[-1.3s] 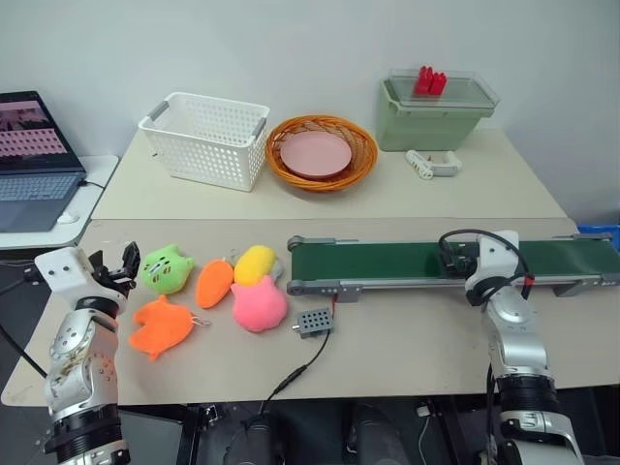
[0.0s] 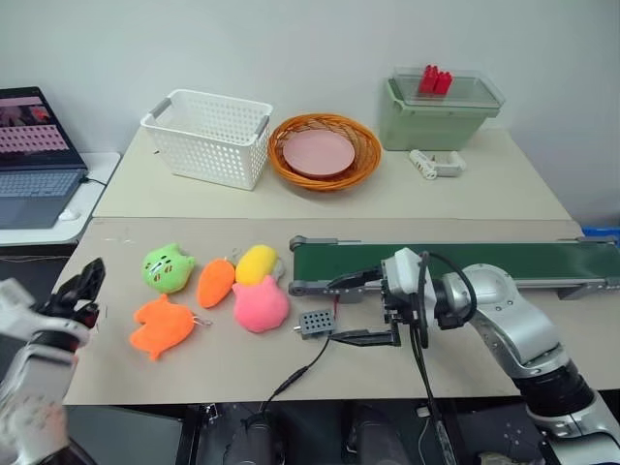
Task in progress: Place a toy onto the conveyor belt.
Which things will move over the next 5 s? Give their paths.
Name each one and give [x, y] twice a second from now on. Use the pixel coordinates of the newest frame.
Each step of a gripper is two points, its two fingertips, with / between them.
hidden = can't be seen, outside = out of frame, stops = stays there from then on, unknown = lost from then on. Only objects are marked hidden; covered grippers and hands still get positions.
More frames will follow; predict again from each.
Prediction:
orange fish plush toy: [165, 324] [165, 324] [165, 324] [165, 324] [165, 321] [165, 318] [164, 314] [141, 241] [258, 262] [331, 268] [339, 258]
left gripper: [99, 259]/[103, 267] [103, 318]/[111, 333] [149, 330]/[158, 349] [171, 327]/[177, 348] [173, 326]/[176, 344] [168, 323]/[171, 337] [164, 320]/[166, 330] [146, 251]/[148, 260] [252, 262]/[251, 272] [317, 264]/[313, 274] [324, 253]/[319, 268]
right gripper: [329, 337]/[326, 286] [323, 335]/[322, 287] [325, 330]/[326, 283] [327, 326]/[329, 280] [326, 322]/[330, 278] [325, 318]/[331, 274] [324, 314]/[331, 270] [325, 305]/[332, 264] [345, 289]/[360, 251] [359, 279]/[379, 242] [363, 278]/[385, 242]

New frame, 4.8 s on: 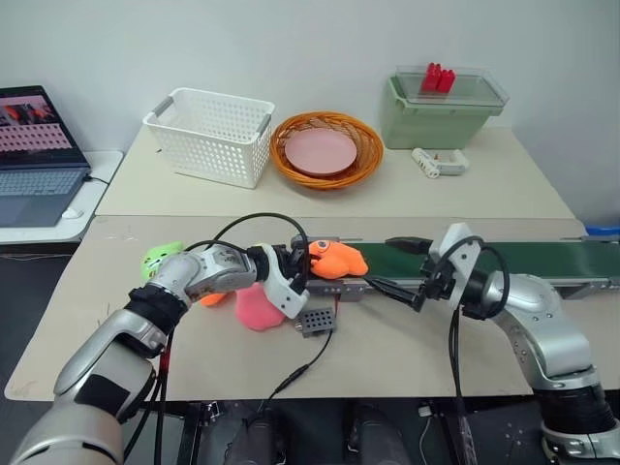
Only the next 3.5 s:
orange fish plush toy: [335, 260] [344, 255] [353, 254] [371, 256] [388, 258] [438, 257] [494, 258] [524, 259]
left gripper: [321, 257]/[316, 266] [329, 247]/[324, 270] [310, 235]/[305, 265] [290, 234]/[285, 261] [269, 232]/[265, 257] [173, 184]/[205, 196] [100, 230]/[135, 220] [108, 250]/[142, 239]
right gripper: [363, 278]/[385, 241] [362, 277]/[387, 242] [362, 278]/[384, 243] [361, 278]/[382, 243] [360, 277]/[381, 242] [365, 269]/[388, 236] [383, 250]/[413, 226] [397, 243]/[432, 227]

